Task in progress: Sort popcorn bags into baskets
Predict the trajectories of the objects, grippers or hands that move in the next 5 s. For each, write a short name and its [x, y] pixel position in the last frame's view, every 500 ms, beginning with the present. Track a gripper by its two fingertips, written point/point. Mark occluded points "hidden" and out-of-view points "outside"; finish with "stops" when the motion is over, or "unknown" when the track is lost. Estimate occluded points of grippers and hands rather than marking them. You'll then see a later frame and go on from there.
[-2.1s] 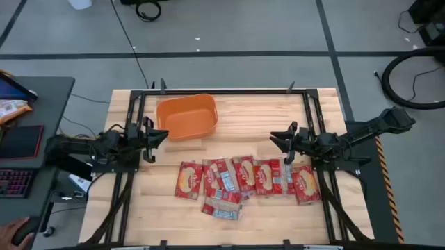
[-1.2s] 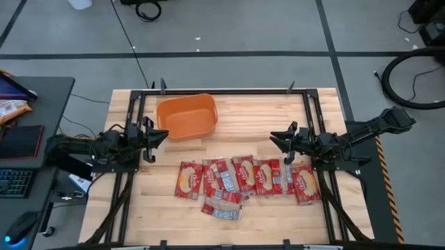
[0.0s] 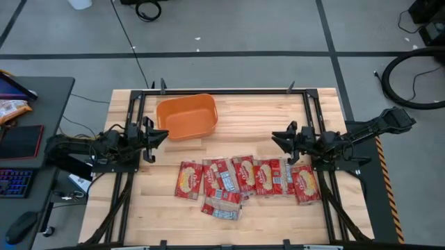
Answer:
robot's left gripper: [169, 131]/[169, 133] [165, 128]/[166, 130] [167, 139]/[166, 141] [181, 152]/[181, 154] [184, 160]/[183, 163] [183, 168]/[182, 170] stops
robot's right gripper: [272, 137]/[272, 133] [264, 143]/[264, 137] [249, 147]/[249, 141] [246, 159]/[247, 154] [251, 170]/[253, 164] [263, 181]/[268, 172] [296, 190]/[303, 184] [297, 197]/[306, 190] [297, 198]/[306, 191] [299, 197]/[305, 192] [301, 196]/[303, 194]

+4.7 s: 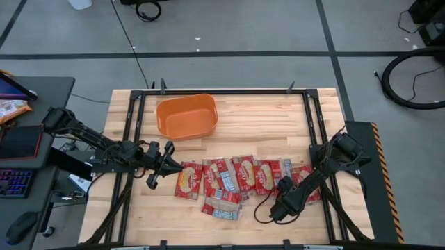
red popcorn bag with yellow logo: [305, 184] [295, 178] [281, 172] [247, 165] [213, 152] [193, 129] [190, 117] [193, 127] stops
robot's left gripper: [184, 168]/[183, 170] [184, 168]/[183, 170] [184, 168]/[183, 170] [184, 166]/[183, 168] [176, 160]/[175, 162] [175, 161]/[174, 163] [176, 157]/[176, 159] [179, 146]/[179, 148] [179, 143]/[179, 146] [178, 137]/[179, 138] [172, 123]/[173, 125]
robot's right gripper: [300, 196]/[306, 192] [302, 195]/[302, 194] [284, 184]/[285, 184] [252, 176]/[252, 175] [222, 160]/[222, 159] [198, 135]/[198, 134] [198, 122]/[198, 121] [200, 124]/[200, 120] [202, 127]/[202, 120] [209, 128]/[210, 120] [227, 158]/[229, 150]

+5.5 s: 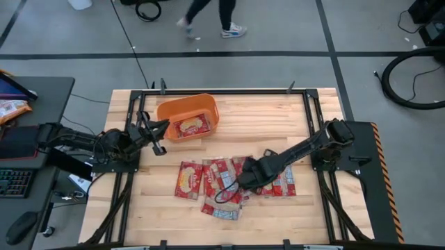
red popcorn bag with blue label: [282, 178] [282, 178] [282, 178] [282, 178] [282, 178] [282, 178] [283, 176] [279, 176] [274, 177] [265, 177] [251, 175]
robot's left gripper: [169, 119]/[170, 121] [172, 121]/[172, 123] [183, 135]/[183, 137] [184, 136]/[184, 138] [184, 135]/[184, 138] [184, 135]/[184, 138] [183, 135]/[184, 137] [190, 145]/[190, 147] [210, 158]/[209, 164] [230, 168]/[228, 177] [244, 170]/[241, 182]
robot's right gripper: [259, 175]/[262, 169] [273, 188]/[278, 183] [280, 203]/[285, 195] [276, 203]/[279, 195] [281, 205]/[285, 196] [283, 199]/[286, 190] [283, 193]/[285, 190] [282, 190]/[283, 190] [276, 182]/[276, 182] [266, 179]/[266, 179] [252, 180]/[252, 180]

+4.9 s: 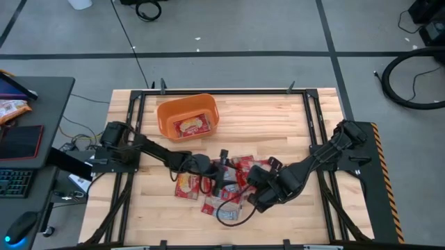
red popcorn bag with blue label: [252, 176] [247, 175] [241, 170] [228, 153] [217, 128] [202, 120] [192, 116] [188, 116] stops
robot's left gripper: [242, 170]/[240, 183] [243, 169]/[241, 177] [238, 167]/[238, 168] [226, 152]/[226, 153] [210, 129]/[210, 131] [196, 123]/[196, 124] [188, 113]/[188, 114] [182, 108]/[184, 113] [200, 121]/[200, 129] [206, 155]/[205, 164] [207, 169]/[205, 177]
robot's right gripper: [254, 180]/[254, 180] [248, 182]/[248, 182] [255, 179]/[258, 173] [263, 179]/[267, 171] [256, 171]/[260, 164] [253, 168]/[257, 162] [249, 175]/[251, 169] [248, 174]/[250, 167] [243, 167]/[244, 160] stops

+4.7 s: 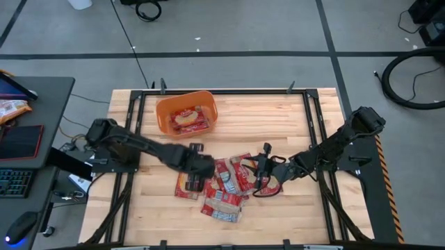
red popcorn bag with yellow logo: [245, 173] [245, 173] [245, 173] [246, 173] [247, 173] [248, 172] [248, 171] [246, 170] [243, 165] [228, 147] [197, 125]
robot's left gripper: [202, 165]/[202, 173] [207, 171]/[203, 178] [222, 169]/[219, 175] [234, 166]/[230, 171] [241, 167]/[237, 172] [241, 168]/[237, 172] [242, 166]/[238, 171] [242, 168]/[241, 169] [237, 163]/[237, 163] [223, 138]/[223, 138] [186, 110]/[186, 110]
robot's right gripper: [242, 164]/[244, 158] [242, 164]/[244, 158] [242, 164]/[243, 158] [245, 168]/[246, 162] [256, 168]/[258, 162] stops

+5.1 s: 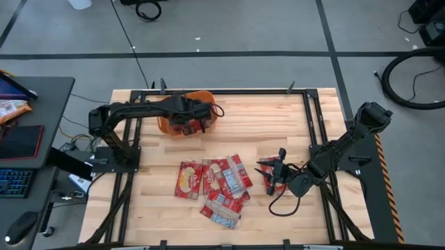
red popcorn bag with yellow logo: [188, 181] [188, 181] [188, 181] [188, 181] [188, 181] [186, 172] [185, 171] [184, 165] [182, 161] stops
robot's left gripper: [186, 111]/[186, 111] [197, 122]/[198, 127] [207, 152]/[207, 158] [187, 170]/[189, 175] [186, 173]/[189, 178] [189, 164]/[188, 170] [194, 174]/[196, 182] [186, 172]/[188, 181] [182, 170]/[183, 174] [188, 168]/[187, 173] [187, 167]/[188, 173]

